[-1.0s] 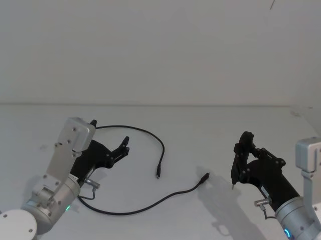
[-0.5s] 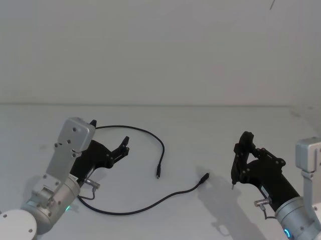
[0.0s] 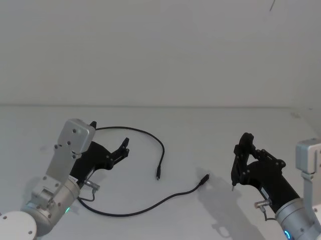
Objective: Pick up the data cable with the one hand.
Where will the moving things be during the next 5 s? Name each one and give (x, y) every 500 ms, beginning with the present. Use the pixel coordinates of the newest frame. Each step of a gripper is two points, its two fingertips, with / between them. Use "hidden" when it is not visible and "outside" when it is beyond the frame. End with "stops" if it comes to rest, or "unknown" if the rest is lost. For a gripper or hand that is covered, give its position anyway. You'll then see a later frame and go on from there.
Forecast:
robot's left gripper: (96, 122)/(128, 139) (96, 122)/(128, 139) (96, 122)/(128, 139) (102, 129)/(131, 150) (124, 146)/(147, 172) (141, 158)/(162, 185) (148, 167)/(169, 194) (154, 173)/(175, 199) (154, 179)/(175, 201) (159, 185)/(170, 196) (162, 190)/(164, 192)

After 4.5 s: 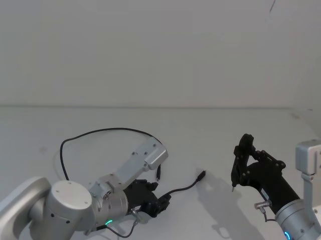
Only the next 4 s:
black data cable: (123, 171) (121, 169) (120, 166) (120, 161) stops
black electric screwdriver: (240, 161) (240, 157) (239, 152) (237, 133) (235, 127) (231, 125) (225, 127) (222, 128) (220, 129)
robot's left gripper: (159, 185)/(170, 196) (162, 190)/(164, 192) (164, 185)/(166, 187) (163, 182)/(164, 184) (162, 179)/(164, 181) stops
robot's right gripper: (238, 146)/(248, 144) (238, 146)/(248, 144) (237, 139)/(247, 136) (236, 119)/(246, 116) (233, 112)/(243, 109) (230, 109)/(239, 107) (223, 112)/(233, 109) (218, 114)/(228, 110) (217, 115)/(226, 111)

